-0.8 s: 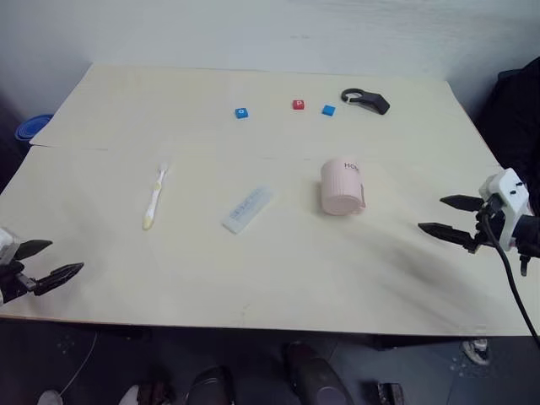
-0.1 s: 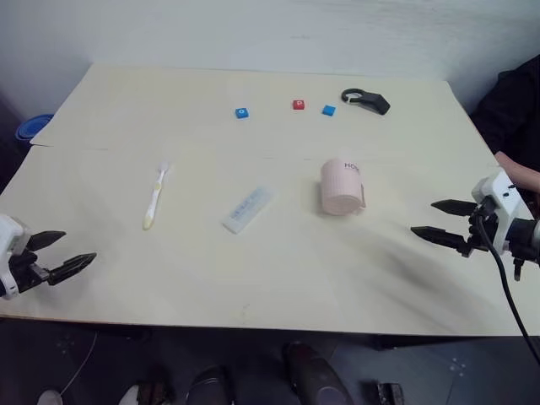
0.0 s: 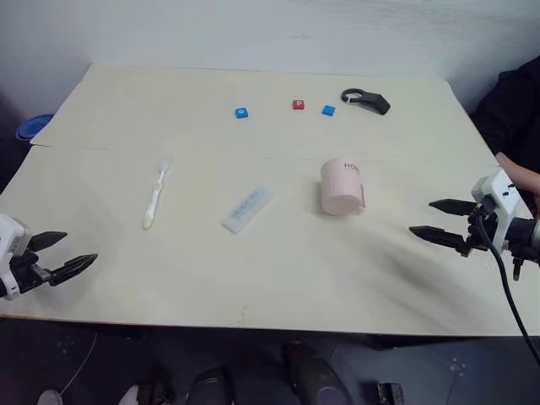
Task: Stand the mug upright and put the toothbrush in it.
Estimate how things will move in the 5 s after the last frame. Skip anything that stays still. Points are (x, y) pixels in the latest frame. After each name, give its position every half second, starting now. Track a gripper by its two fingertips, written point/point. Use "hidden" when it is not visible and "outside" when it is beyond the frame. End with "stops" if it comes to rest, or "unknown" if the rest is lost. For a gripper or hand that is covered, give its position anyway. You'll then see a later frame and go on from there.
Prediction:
pink mug: (342, 186) (353, 189) (362, 192) (365, 192) (362, 192) (366, 194) (370, 196) (361, 192) (359, 191) (357, 190) (335, 193)
white and yellow toothbrush: (155, 197) hidden (182, 187) (182, 187) (177, 190) (180, 189) (185, 186) (177, 189) hidden hidden hidden
translucent plastic case: (248, 209) (259, 208) (268, 207) (272, 206) (176, 180) (90, 191) (67, 223) hidden hidden hidden hidden
left gripper: (68, 234)/(99, 255) (185, 198)/(211, 220) (246, 196)/(267, 209) (259, 207)/(276, 214) (170, 188)/(186, 190) (81, 201)/(109, 197) (103, 205)/(135, 214) (224, 206)/(233, 249) (235, 204)/(240, 249) (246, 201)/(247, 250) (237, 192)/(242, 237)
right gripper: (428, 204)/(408, 229) (389, 219)/(371, 253) (383, 224)/(360, 261) (390, 223)/(362, 259) (381, 221)/(356, 258) (362, 213)/(343, 251) (378, 192)/(359, 217) (413, 179)/(388, 183) (397, 184)/(382, 188) (380, 190)/(377, 194) (358, 190)/(354, 194)

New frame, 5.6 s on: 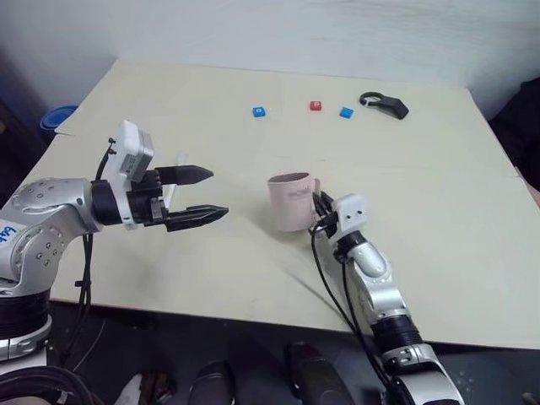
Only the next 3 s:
pink mug: (292, 201) (309, 209) (310, 214) (322, 218) (330, 219) (330, 219) (335, 220)
white and yellow toothbrush: (172, 186) (177, 186) (180, 185) (188, 182) (197, 180) (197, 180) (266, 79)
left gripper: (214, 174)/(229, 210) (209, 179)/(227, 210) (165, 180)/(192, 193) (167, 181)/(192, 186) (191, 171)/(213, 175) (199, 171)/(208, 174) (270, 71)/(278, 74)
right gripper: (321, 191)/(313, 193) (352, 205)/(337, 223) (391, 195)/(371, 224) (366, 170)/(367, 222) (357, 170)/(352, 221) (361, 175)/(355, 224) (401, 185)/(385, 219)

